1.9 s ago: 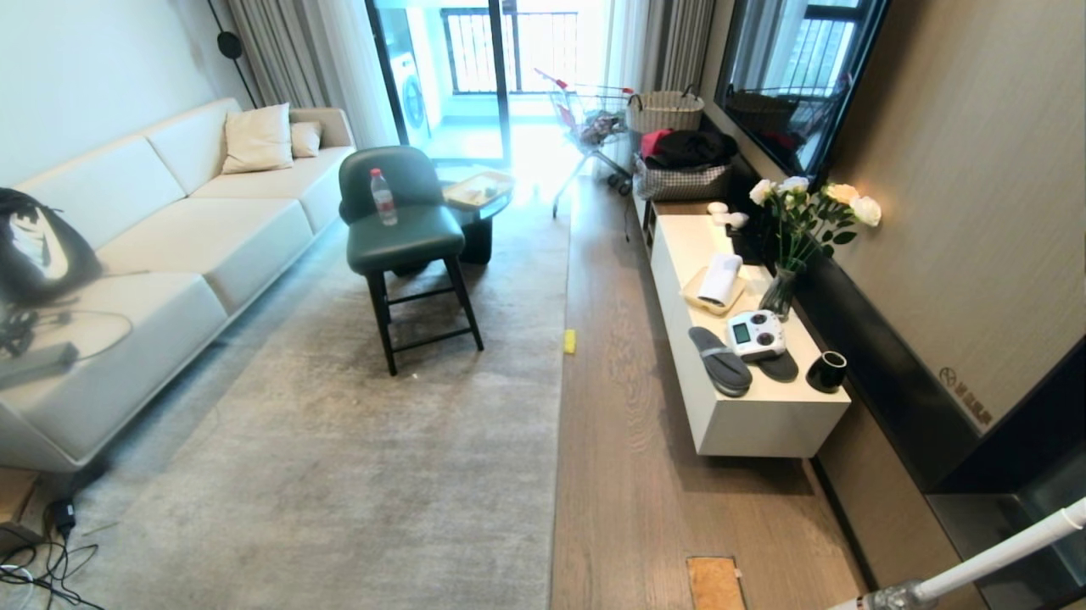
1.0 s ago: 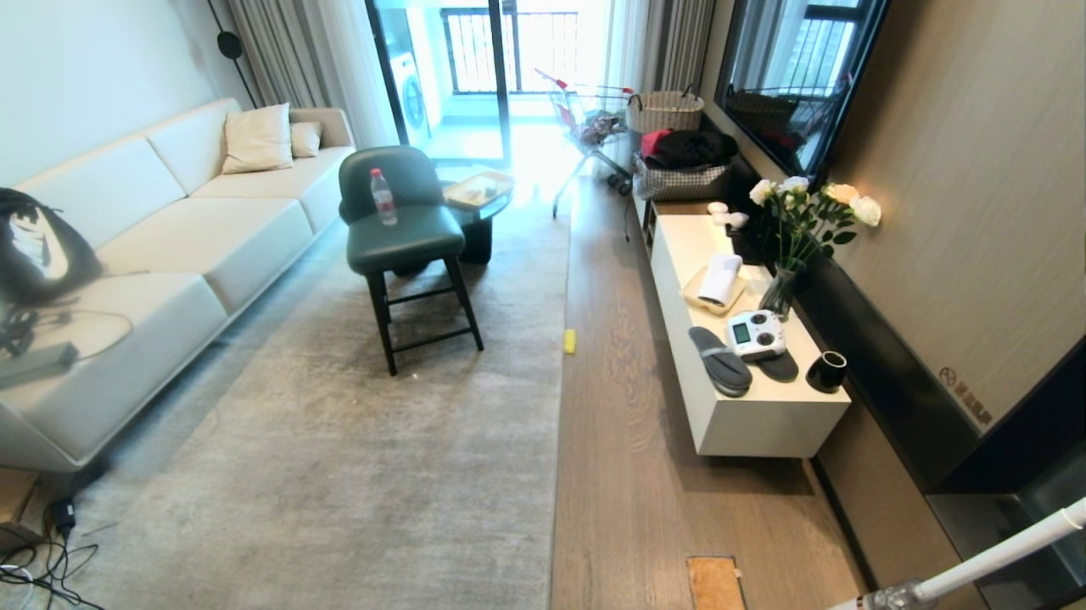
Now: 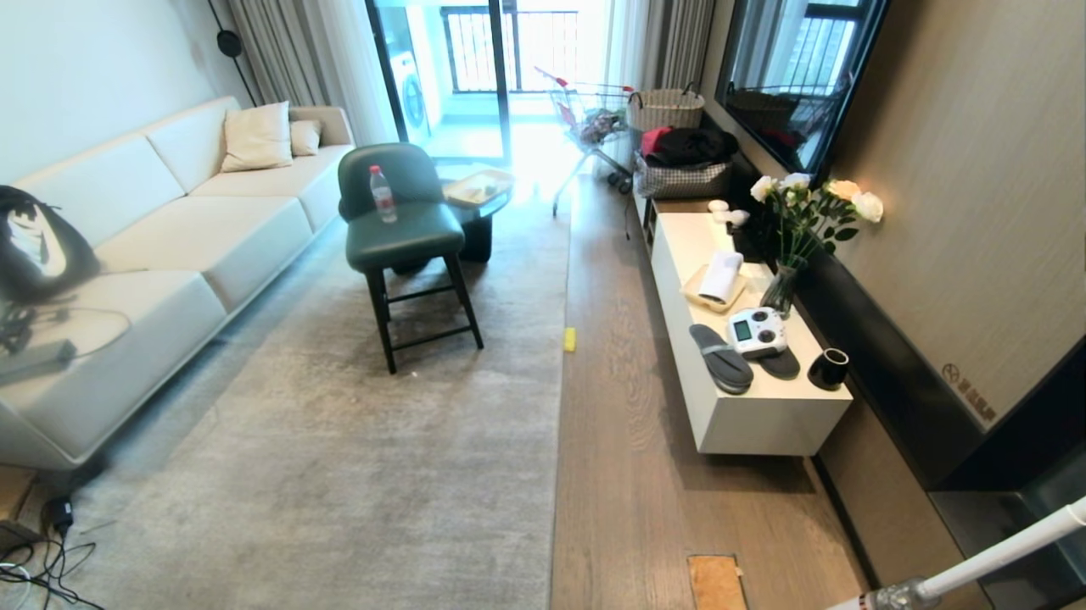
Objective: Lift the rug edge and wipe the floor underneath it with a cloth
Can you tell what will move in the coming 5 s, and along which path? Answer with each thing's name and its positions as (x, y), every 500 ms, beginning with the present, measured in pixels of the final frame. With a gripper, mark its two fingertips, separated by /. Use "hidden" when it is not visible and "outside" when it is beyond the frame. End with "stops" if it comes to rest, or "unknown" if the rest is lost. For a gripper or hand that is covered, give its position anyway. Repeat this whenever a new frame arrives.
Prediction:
large gray rug: (358, 422) (354, 420) (350, 419) (343, 414) (335, 409) (327, 403) (318, 396) (314, 390) stops

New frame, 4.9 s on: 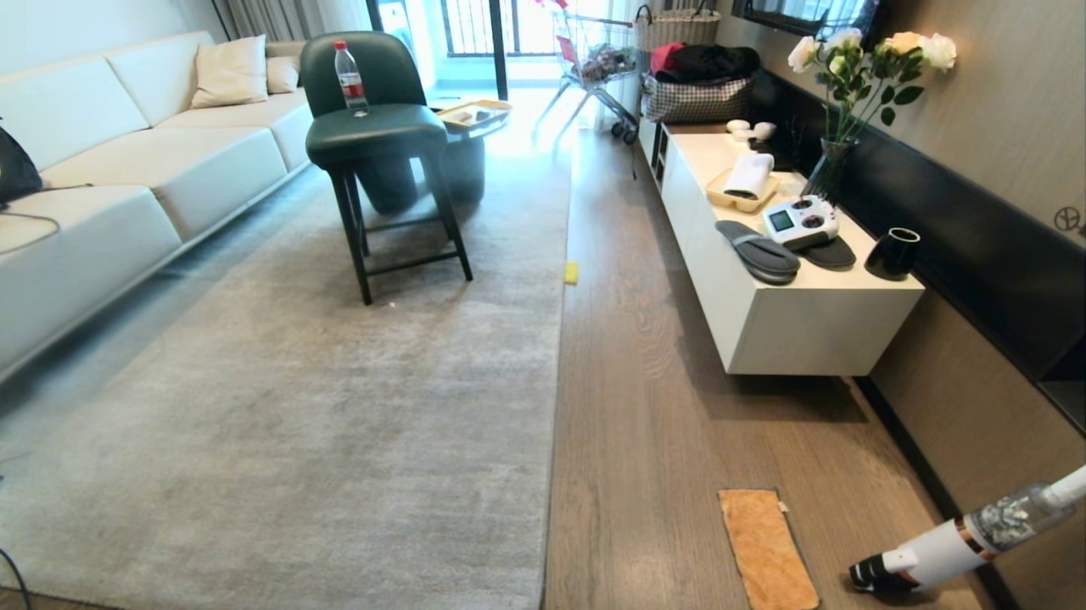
large gray rug: (312, 388) (312, 388) (312, 388) (309, 365) (305, 343) (301, 319) (297, 294) (293, 269) (279, 250) (273, 237) (273, 229)

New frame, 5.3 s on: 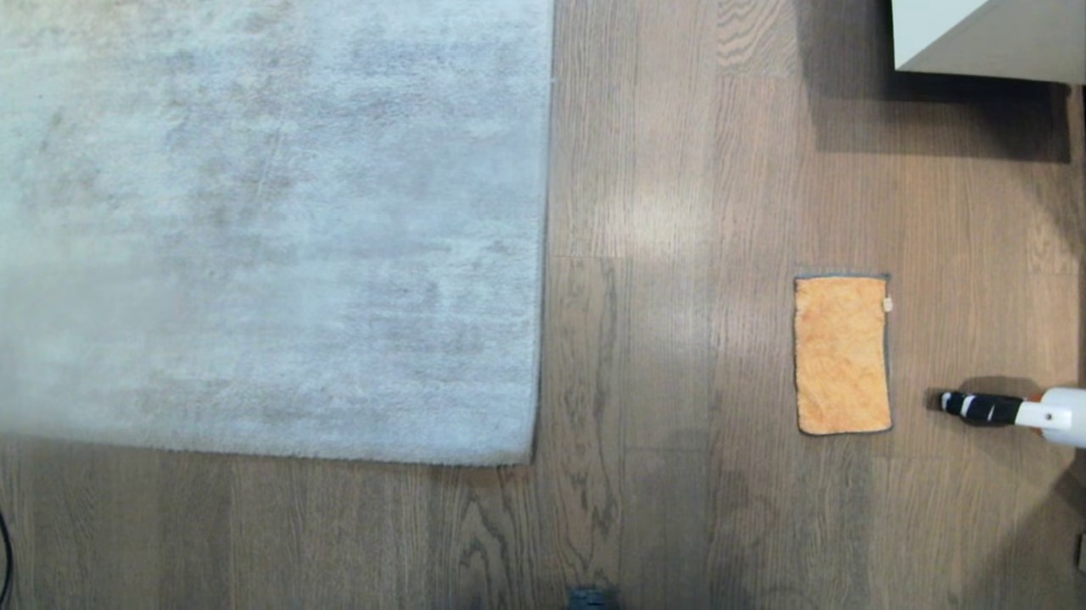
large gray rug: (273, 224) (272, 217) (270, 213) (268, 208) (268, 208) (268, 208) (268, 208) (268, 208) (268, 208) (251, 209) (222, 210)

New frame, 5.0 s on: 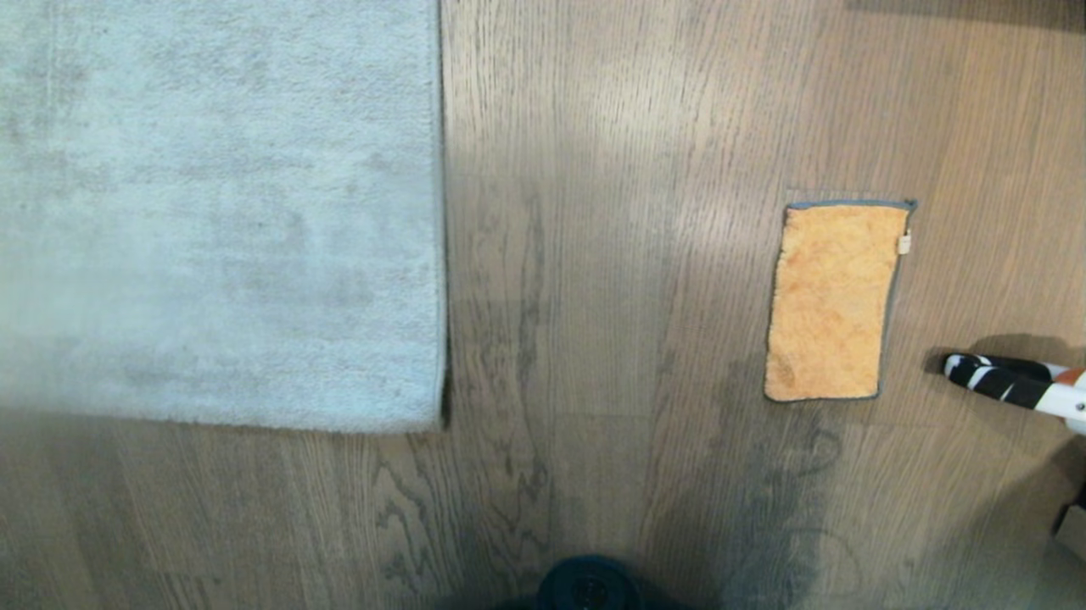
robot's left gripper: outside outside outside outside (208, 608)/(210, 608) (300, 543)/(302, 544) (346, 481)/(366, 490) (326, 443)/(385, 468) (337, 400)/(408, 424) (363, 385)/(438, 404) (376, 382)/(453, 400)

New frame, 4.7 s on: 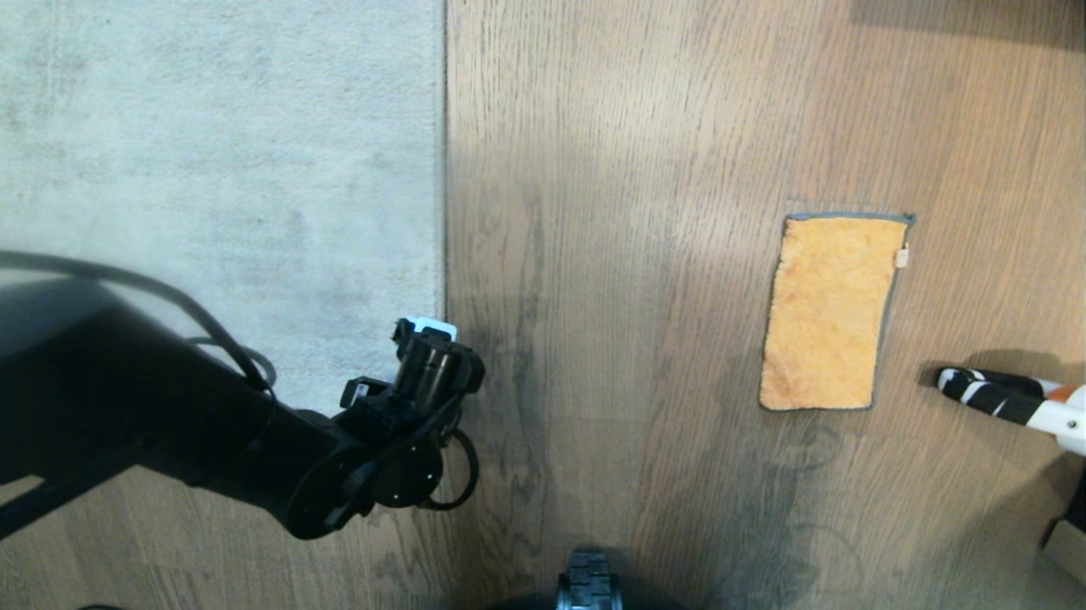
large gray rug: (222, 208) (222, 208) (222, 208) (222, 208) (222, 208) (222, 207) (221, 206) (220, 205) (217, 203) (212, 199) (191, 178)
robot's left gripper: (368, 383)/(445, 401) (378, 385)/(454, 404) (372, 392)/(445, 415) (366, 389)/(438, 411) (355, 380)/(423, 409) (340, 368)/(408, 402) (325, 364)/(397, 398) (333, 363)/(381, 384) (320, 369)/(360, 385) (288, 353)/(335, 366) (201, 353)/(260, 361)

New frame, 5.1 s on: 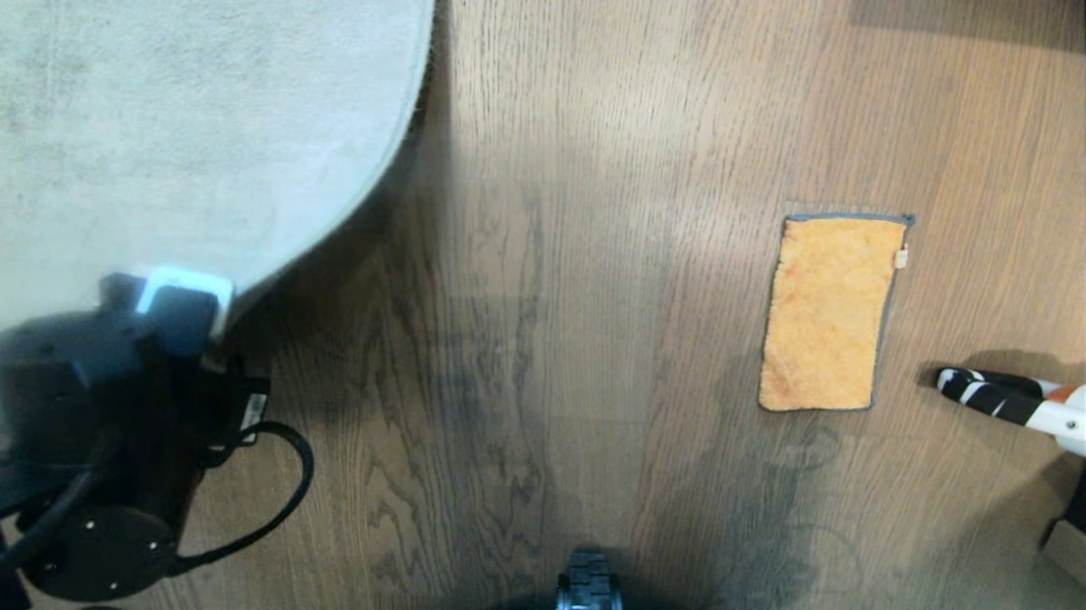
large gray rug: (185, 171) (129, 158) (103, 165) (76, 183) (62, 196) (99, 190) (130, 195) (151, 194) (173, 191) (188, 194) (203, 197)
robot's left gripper: (170, 356)/(234, 362) (11, 368)/(96, 365) outside outside outside outside outside (66, 481)/(70, 481) (129, 461)/(132, 461) (179, 450)/(182, 450) (243, 434)/(246, 434)

